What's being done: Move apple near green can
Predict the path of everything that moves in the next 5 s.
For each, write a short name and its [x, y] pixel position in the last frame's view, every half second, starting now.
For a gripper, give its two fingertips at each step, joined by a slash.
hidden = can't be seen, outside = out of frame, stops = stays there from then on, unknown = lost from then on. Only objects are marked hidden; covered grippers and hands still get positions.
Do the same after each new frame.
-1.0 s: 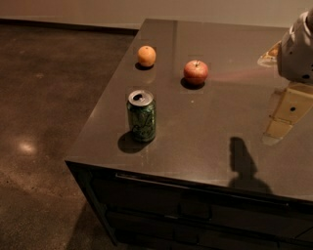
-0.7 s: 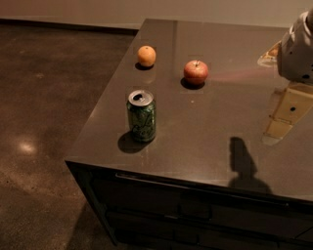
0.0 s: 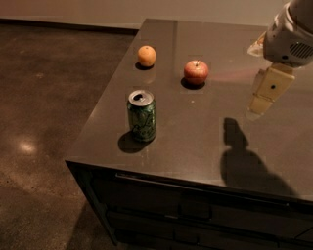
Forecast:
red apple: [196, 73] [196, 73] [196, 73] [196, 73] [196, 73] [196, 73] [194, 71] [192, 70] [191, 72] [189, 87] [187, 103]
robot gripper: [251, 117]/[249, 51] [229, 97]/[235, 45] [215, 87]/[225, 51] [207, 87]/[216, 59] [201, 87]/[208, 62] [195, 87]/[201, 65] [192, 85]/[197, 65] [191, 83]/[194, 65] [191, 85]/[194, 67] [191, 103]/[192, 81] [190, 120]/[190, 95]

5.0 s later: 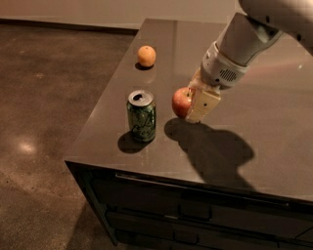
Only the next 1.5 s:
red apple: [187, 103] [182, 113] [178, 120] [174, 125]
robot gripper: [190, 120]/[190, 95] [186, 130]/[186, 104] [183, 138]/[181, 110] [179, 144]/[177, 114]

